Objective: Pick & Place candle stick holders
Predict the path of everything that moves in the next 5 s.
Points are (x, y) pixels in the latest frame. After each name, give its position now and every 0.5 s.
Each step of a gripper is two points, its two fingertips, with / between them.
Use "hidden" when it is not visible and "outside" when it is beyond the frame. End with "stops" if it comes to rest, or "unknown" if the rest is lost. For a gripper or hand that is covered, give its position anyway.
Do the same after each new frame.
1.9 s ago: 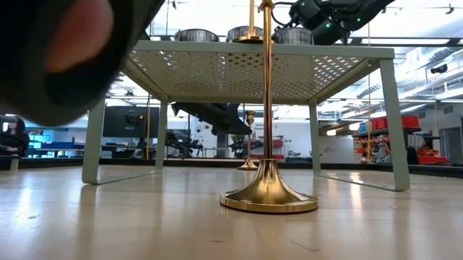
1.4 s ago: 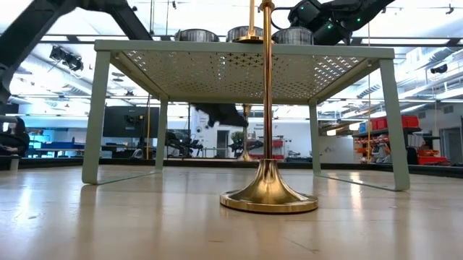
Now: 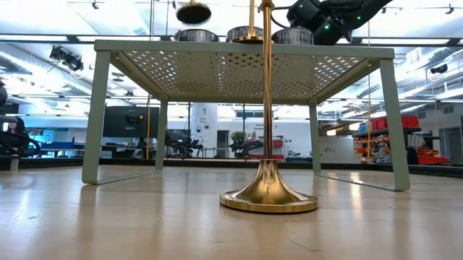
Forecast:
short gold candlestick holder: (194, 7) (187, 3) (182, 2) (185, 10) (187, 16) (193, 17) (192, 17) (194, 17) stops
robot's left gripper: outside outside outside outside outside outside outside (198, 9)/(197, 1) (191, 3)/outside (164, 9)/outside (156, 4)/outside
robot's right gripper: (265, 85)/(283, 92) (269, 89)/(287, 95) (274, 94)/(293, 98) (279, 97)/(297, 100) (280, 99)/(299, 101) (280, 99)/(299, 101) (281, 100)/(299, 103) (282, 104)/(300, 106) (282, 104)/(300, 106) (297, 81)/(316, 83) (326, 1)/(335, 31)

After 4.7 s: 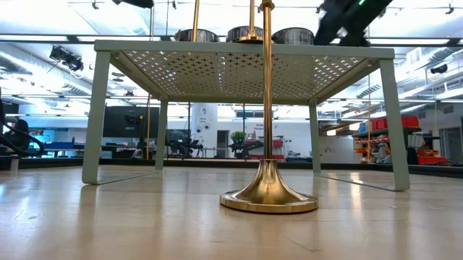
tall gold candlestick holder: (268, 116) (268, 116) (268, 116) (268, 116) (268, 116) (268, 116) (268, 116) (268, 116) (268, 116) (268, 116) (255, 114)
robot's right gripper: (311, 48)/(328, 59) outside outside outside outside outside outside outside/(323, 22) outside/(277, 65) outside/(254, 57) (238, 30)/(242, 45)

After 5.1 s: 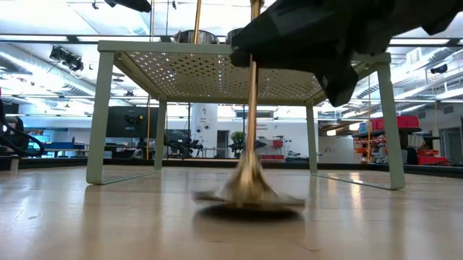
tall gold candlestick holder: (252, 114) (291, 76) hidden hidden (326, 6) (324, 16) (315, 16) (310, 17) stops
robot's right gripper: (235, 39)/(236, 45) outside outside outside outside outside outside outside outside outside outside

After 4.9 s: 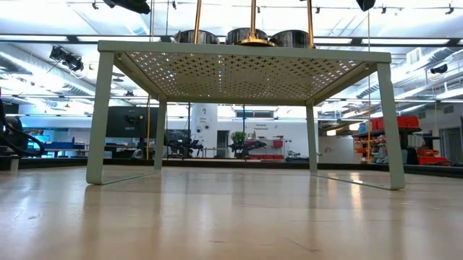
robot's left gripper: (151, 11)/(147, 1) (152, 11)/(149, 1) outside (113, 22)/(107, 14) outside (132, 54)/(126, 47) (137, 88)/(133, 83) (133, 86)/(130, 83) (115, 71)/(108, 66) (119, 57)/(113, 51) (115, 52)/(107, 47)
robot's right gripper: outside outside outside outside outside (396, 18)/(385, 36) (392, 36)/(385, 50) (391, 51)/(385, 65) (390, 45)/(385, 57) (378, 43)/(374, 55) (365, 65)/(362, 74)

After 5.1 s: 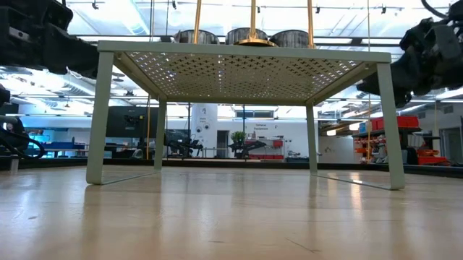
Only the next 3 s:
robot's left gripper: (115, 56)/(107, 52) (119, 66)/(113, 62) stops

